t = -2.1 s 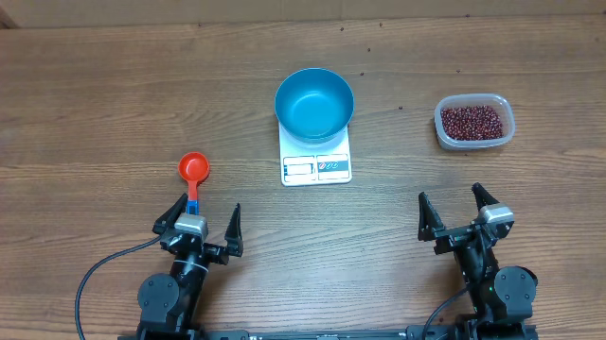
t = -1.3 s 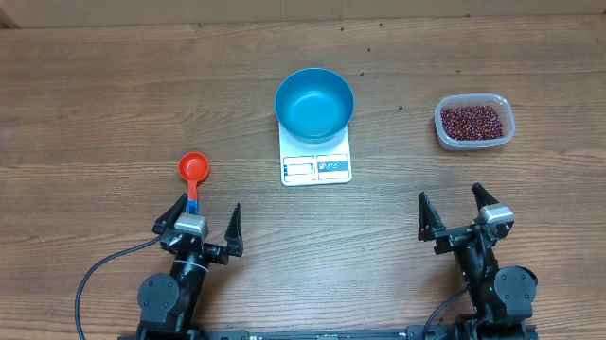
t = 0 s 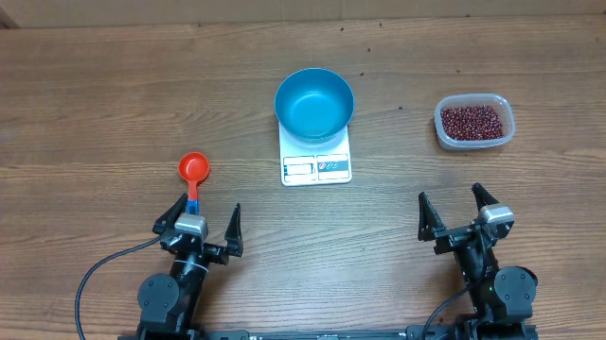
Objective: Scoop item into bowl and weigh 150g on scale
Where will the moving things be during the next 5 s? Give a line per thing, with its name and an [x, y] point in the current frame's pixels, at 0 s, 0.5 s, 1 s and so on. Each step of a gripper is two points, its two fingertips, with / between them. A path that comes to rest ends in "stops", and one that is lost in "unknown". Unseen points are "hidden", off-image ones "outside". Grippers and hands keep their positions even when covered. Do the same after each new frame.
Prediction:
red scoop with blue handle: [193, 183] [193, 183] [193, 183] [193, 183] [193, 183] [193, 183] [193, 183] [193, 182] [207, 172] [206, 122] [227, 131]
robot's left gripper: [188, 196]/[238, 206] [188, 196]/[238, 206] [188, 196]/[238, 206] [189, 197]/[237, 206] [180, 166]/[233, 172] [152, 149]/[200, 142] [164, 157]/[184, 153] [177, 159]/[193, 157] [189, 163]/[189, 163] [176, 100]/[176, 100] [197, 133]/[198, 132]

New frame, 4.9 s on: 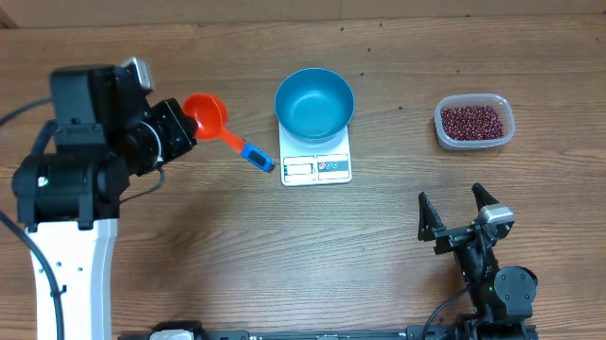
red scoop with blue handle: [224, 128] [238, 142] [242, 144] [246, 145] [248, 145] [247, 144] [245, 143] [243, 142] [238, 139] stops
robot's left gripper: [194, 125]/[194, 125] [208, 146]/[208, 146] [214, 146]/[215, 146] [221, 146]/[221, 146] [221, 145]/[221, 145] [221, 145]/[221, 145] [220, 145]/[221, 145] [212, 144]/[212, 144] [205, 144]/[205, 144] stops
robot's right gripper: [424, 194]/[472, 185] [415, 199]/[454, 189] [400, 214]/[428, 194] [393, 198]/[415, 176] [377, 163]/[384, 147] [370, 158]/[380, 154] [370, 158]/[381, 154] [371, 153]/[380, 156] [347, 150]/[360, 155] [343, 120]/[363, 127] [323, 126]/[347, 135]

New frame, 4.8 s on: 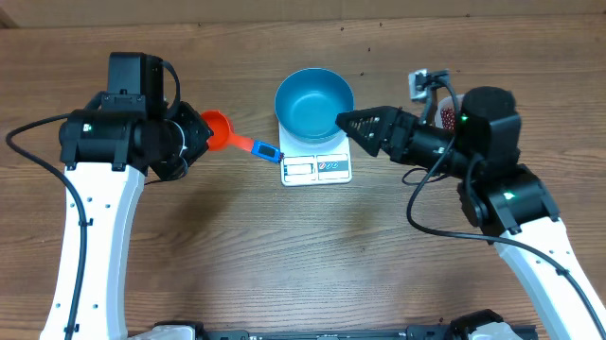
red scoop with blue handle: [236, 137] [241, 141] [248, 143] [253, 145] [253, 146] [263, 141] [273, 140] [276, 142] stops
robot's left gripper: [205, 144]/[205, 144] [211, 149]/[211, 148] [215, 149]/[215, 148] [216, 150]/[216, 150] [220, 155]/[220, 154] [234, 149]/[235, 149] [248, 149]/[248, 149] [250, 152]/[251, 152] [251, 153]/[251, 153] [246, 158]/[255, 144] [224, 169]/[255, 129]
robot's right gripper: [337, 120]/[359, 129] [305, 130]/[329, 139] [303, 131]/[327, 139] [302, 133]/[326, 141] [301, 133]/[325, 141] [294, 137]/[311, 143] [290, 142]/[298, 144] [292, 143]/[296, 144] stops

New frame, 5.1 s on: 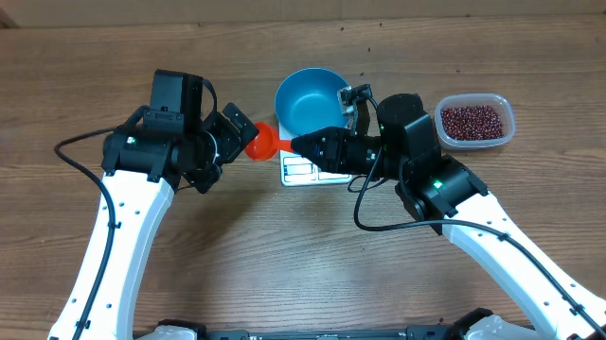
red scoop with blue handle: [280, 144] [294, 158] [301, 164] [305, 168] [307, 170] [330, 155] [336, 153] [355, 145] [458, 101] [499, 107] [499, 109]
robot's left gripper: [220, 167]/[253, 130] [210, 147]/[250, 120] [209, 149]/[251, 124] [210, 150]/[252, 125] [210, 150]/[252, 124] [212, 148]/[253, 122] [213, 151]/[254, 126] [217, 141]/[258, 122] [283, 141]/[285, 141] [323, 160]/[323, 160] [328, 168]/[328, 168]
robot's right gripper: [297, 145]/[297, 145] [309, 159]/[309, 159] [313, 165]/[313, 165] [320, 164]/[320, 164] [319, 168]/[319, 168] [346, 152]/[346, 152] [352, 152]/[352, 152] [370, 143]/[370, 143] [472, 104]/[472, 104] [508, 109]/[508, 109] [508, 110]/[508, 110]

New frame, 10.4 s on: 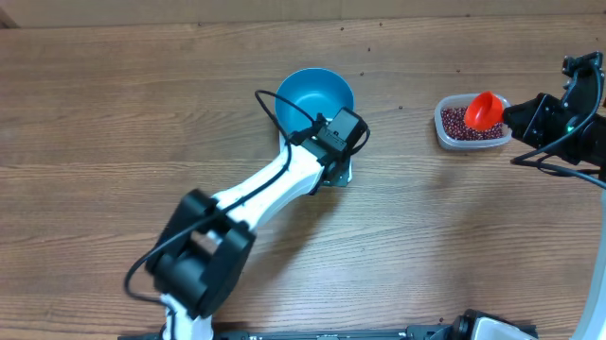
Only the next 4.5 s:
robot's left gripper: [324, 170]/[324, 170] [320, 152]/[321, 152] [317, 155]/[317, 155] [324, 164]/[324, 164] [327, 164]/[327, 164] [323, 164]/[323, 164] stops

